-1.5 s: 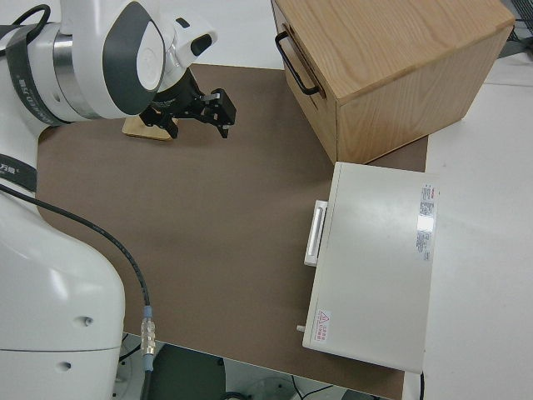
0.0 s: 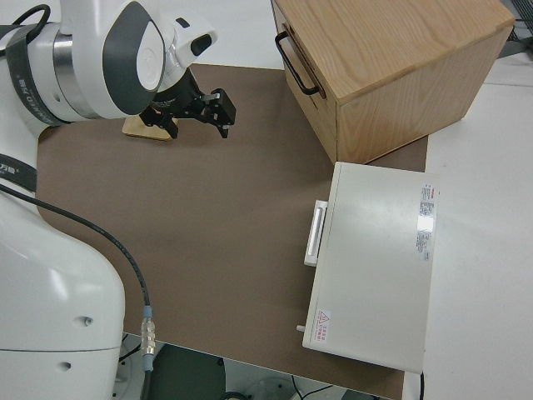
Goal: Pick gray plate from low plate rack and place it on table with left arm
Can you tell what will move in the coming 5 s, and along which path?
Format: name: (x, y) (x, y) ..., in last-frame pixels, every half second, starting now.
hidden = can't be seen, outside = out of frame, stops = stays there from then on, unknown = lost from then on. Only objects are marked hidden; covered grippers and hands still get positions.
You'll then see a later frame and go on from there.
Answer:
gray plate: hidden hidden hidden hidden hidden hidden hidden hidden (27, 189) (31, 197) (36, 207)

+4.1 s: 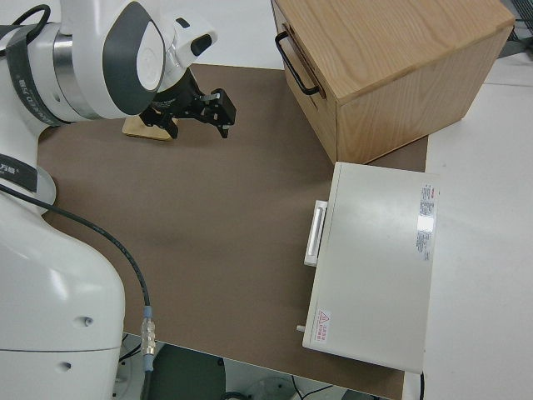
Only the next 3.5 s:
gray plate: (27, 189) (32, 199) (36, 207) stops

